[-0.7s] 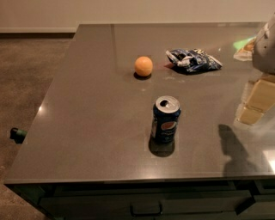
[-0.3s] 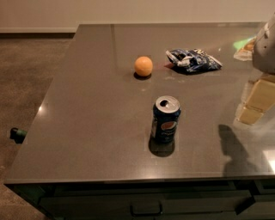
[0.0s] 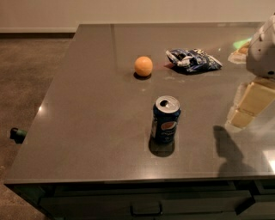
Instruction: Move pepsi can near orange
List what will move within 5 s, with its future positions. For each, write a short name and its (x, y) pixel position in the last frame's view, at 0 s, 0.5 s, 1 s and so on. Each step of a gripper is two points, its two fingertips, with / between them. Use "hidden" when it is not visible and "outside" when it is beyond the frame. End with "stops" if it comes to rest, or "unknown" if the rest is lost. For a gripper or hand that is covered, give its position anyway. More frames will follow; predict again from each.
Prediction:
blue pepsi can: (165, 120) (165, 120) (165, 120) (165, 120) (165, 120) (165, 120) (166, 117) (167, 109) (170, 92) (170, 78) (165, 71)
robot gripper: (229, 128)/(230, 59) (209, 134)/(217, 67) (189, 136)/(203, 72) (173, 136)/(191, 76) (165, 140)/(183, 81) (161, 138)/(177, 87) (161, 130)/(172, 93) (163, 116)/(171, 91) (166, 97)/(174, 75) (166, 81)/(175, 62) (161, 74)/(170, 56)

